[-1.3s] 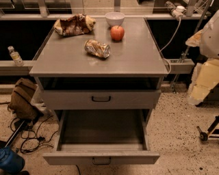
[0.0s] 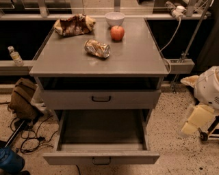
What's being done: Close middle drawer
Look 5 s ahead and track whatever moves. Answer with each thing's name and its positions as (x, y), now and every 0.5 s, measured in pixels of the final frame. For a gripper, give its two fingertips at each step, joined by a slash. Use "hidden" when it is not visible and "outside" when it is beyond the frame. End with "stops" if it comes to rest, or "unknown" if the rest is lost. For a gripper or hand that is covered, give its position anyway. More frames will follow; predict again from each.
grey drawer with black handle: (102, 138) (102, 138) (102, 138) (102, 138) (102, 138) (102, 138) (102, 138) (102, 138) (102, 138) (102, 138) (102, 133)
robot gripper: (181, 81)/(182, 135) (179, 86)/(180, 139) (164, 102)/(167, 153) (150, 116)/(154, 163) (146, 122)/(151, 166) (140, 136)/(146, 173) (137, 143)/(143, 174) (138, 147)/(144, 174) (136, 159)/(141, 174) (132, 162)/(136, 174) (130, 155)/(134, 174)

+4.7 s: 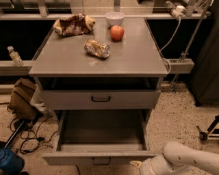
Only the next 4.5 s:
grey drawer with black handle: (102, 138) (102, 130) (102, 125) (102, 124) (102, 123) (102, 120) stops
robot gripper: (130, 162)/(135, 174) (130, 151)/(133, 174) (129, 148)/(132, 174) (129, 139)/(130, 171) (129, 127)/(128, 160) (127, 123)/(127, 154) (126, 122)/(125, 152) (134, 124)/(130, 158) (145, 127)/(138, 166) (160, 122)/(147, 162)

